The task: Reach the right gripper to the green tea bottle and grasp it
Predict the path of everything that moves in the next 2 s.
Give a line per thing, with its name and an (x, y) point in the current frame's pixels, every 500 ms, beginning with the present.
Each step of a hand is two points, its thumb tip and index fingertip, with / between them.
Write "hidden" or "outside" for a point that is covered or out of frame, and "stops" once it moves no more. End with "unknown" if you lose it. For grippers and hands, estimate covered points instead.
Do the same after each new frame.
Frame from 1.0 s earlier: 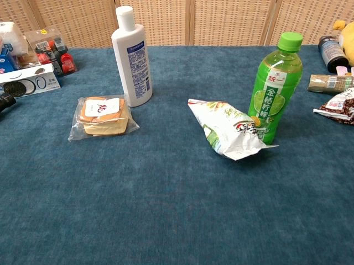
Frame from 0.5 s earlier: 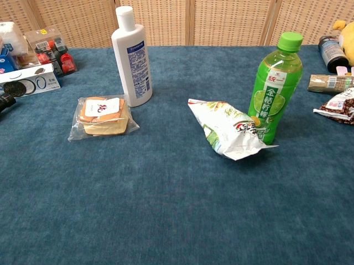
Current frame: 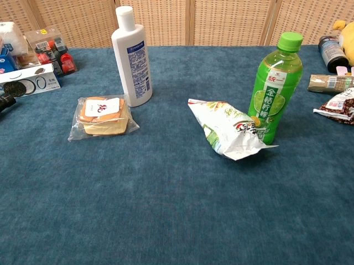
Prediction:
green tea bottle: (275, 91) (275, 91) (275, 91) (280, 95) (273, 48)
white snack bag: (229, 129) (229, 129) (229, 129) (227, 131) (221, 132)
right robot hand: outside (293, 111)/(296, 61) (265, 103)/(277, 67) (262, 97)/(275, 72) (257, 43)/(272, 20)

